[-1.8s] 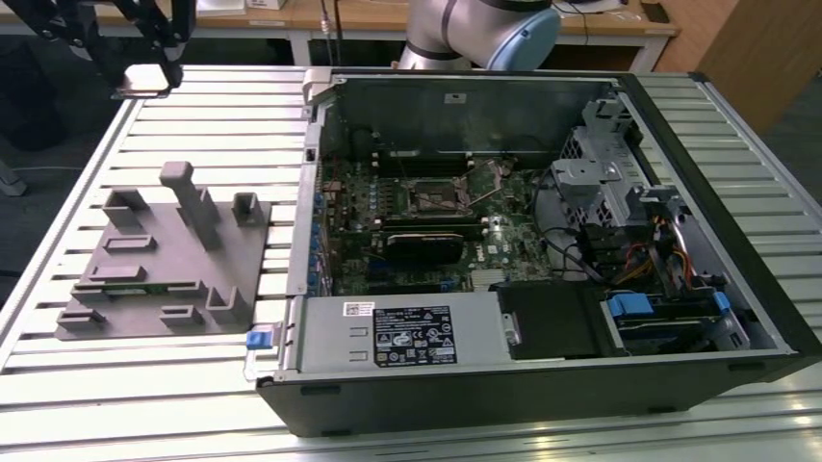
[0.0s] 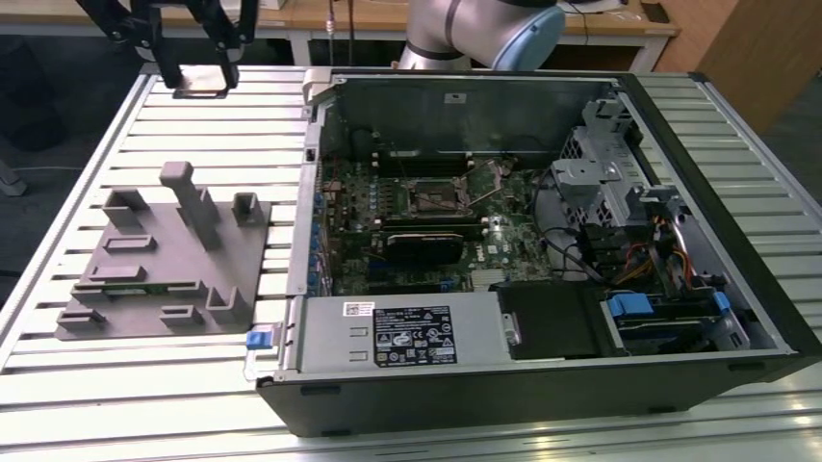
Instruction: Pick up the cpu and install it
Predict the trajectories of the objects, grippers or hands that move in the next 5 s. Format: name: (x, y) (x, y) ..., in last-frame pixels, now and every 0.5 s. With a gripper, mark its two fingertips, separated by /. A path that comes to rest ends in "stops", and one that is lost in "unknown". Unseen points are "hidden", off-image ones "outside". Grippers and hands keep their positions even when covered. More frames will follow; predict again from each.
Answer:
square silver CPU: (202, 81) (208, 81) (214, 81) (221, 82) (227, 82) (233, 82) (238, 82) (243, 82) (248, 82) (253, 82) (259, 83)
gripper: (233, 99)/(184, 99) (239, 100)/(190, 100) (246, 100)/(197, 100) (253, 100)/(204, 100) (259, 100)/(210, 100) (263, 100)/(214, 100) (267, 100)/(219, 100) (272, 100)/(224, 101) (276, 100)/(228, 101) (281, 101)/(233, 101) (288, 101)/(240, 101)

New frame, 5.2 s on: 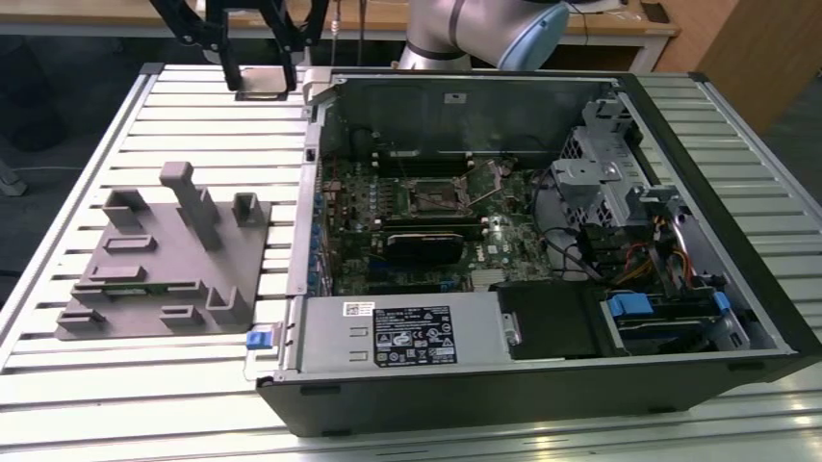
square silver CPU: (262, 83) (269, 83) (276, 83) (282, 83) (289, 83) (297, 83) (306, 84) (317, 85) (334, 86) (350, 86) (366, 86)
gripper: (290, 101)/(242, 101) (296, 101)/(248, 101) (302, 101)/(254, 101) (309, 101)/(262, 101) (316, 101)/(269, 101) (324, 101)/(277, 101) (331, 102)/(284, 102) (343, 103)/(296, 103) (359, 103)/(313, 103) (374, 103)/(328, 103) (389, 103)/(344, 104)

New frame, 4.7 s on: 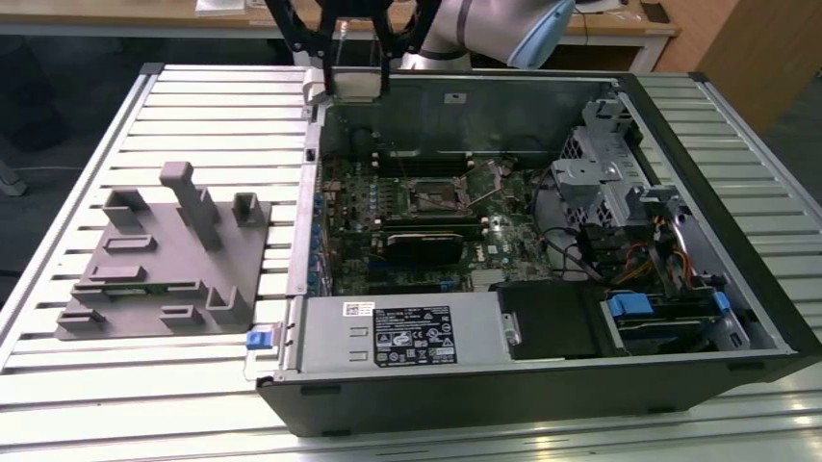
square silver CPU: (357, 86) (372, 87) (387, 87) (403, 87) (422, 87) (434, 87) (437, 88) (440, 88) stops
gripper: (380, 103)/(335, 104) (394, 103)/(349, 104) (408, 103)/(363, 104) (423, 104)/(380, 104) (442, 104)/(399, 104) (457, 102)/(415, 102) (463, 102)/(421, 102) stops

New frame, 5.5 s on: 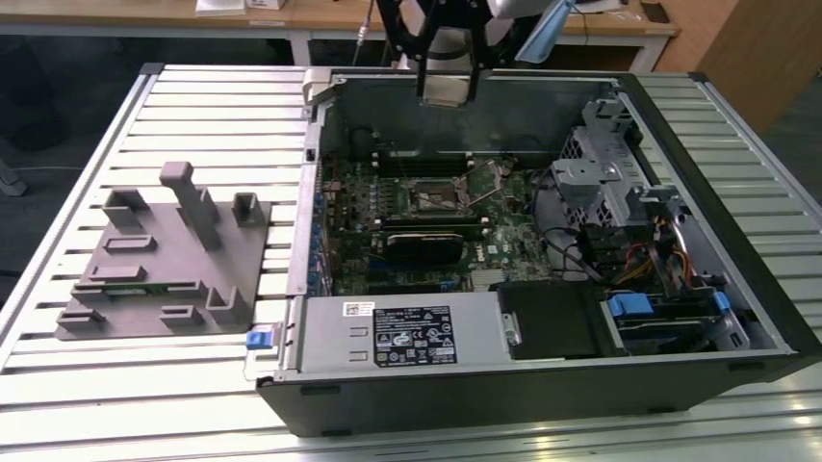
gripper: (465, 108)/(423, 102) (465, 109)/(424, 102) (465, 111)/(425, 102) (465, 113)/(426, 101) (465, 115)/(427, 102) (465, 117)/(428, 102) (465, 119)/(429, 102) (464, 121)/(431, 102) (463, 122)/(432, 103) stops

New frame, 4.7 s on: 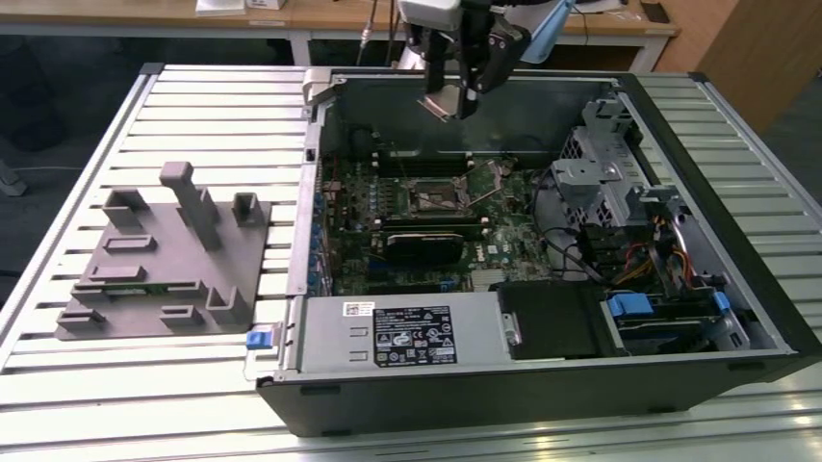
square silver CPU: (446, 103) (446, 104) (446, 106) (447, 107) (447, 108) (449, 109) (450, 111) (450, 112) (451, 113) stops
gripper: (462, 125)/(434, 104) (461, 128)/(436, 105) (460, 129)/(437, 105) (459, 131)/(439, 106) (458, 132)/(440, 106) (456, 133)/(441, 107) (455, 134)/(443, 108) (453, 136)/(444, 109) (452, 138)/(446, 111) (451, 141)/(447, 115) (451, 145)/(445, 119)

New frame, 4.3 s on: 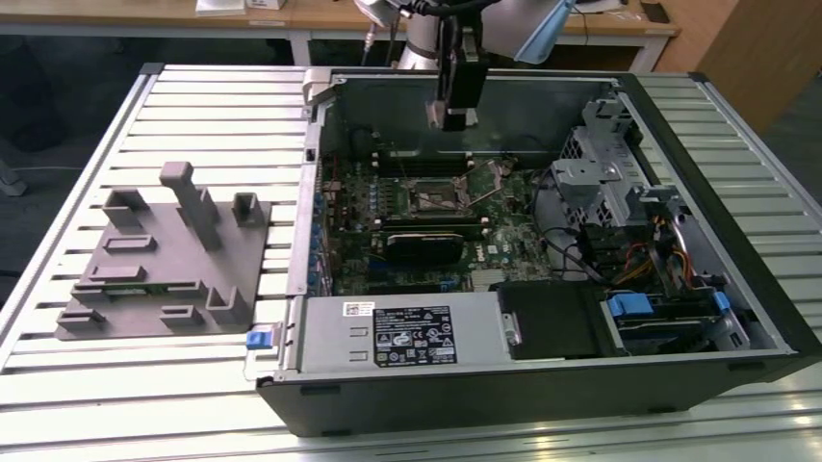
square silver CPU: (451, 114) (450, 118) (449, 121) (448, 125) (447, 128) (447, 132) (448, 135) (448, 139) (448, 142) stops
gripper: (451, 140)/(446, 113) (451, 143)/(446, 117) (450, 147)/(444, 121) (448, 147)/(442, 121) (447, 149)/(440, 124) (446, 154)/(440, 130) (446, 159)/(440, 134) (449, 161)/(442, 137) (448, 162)/(443, 139) (447, 165)/(441, 141) (446, 168)/(441, 145)

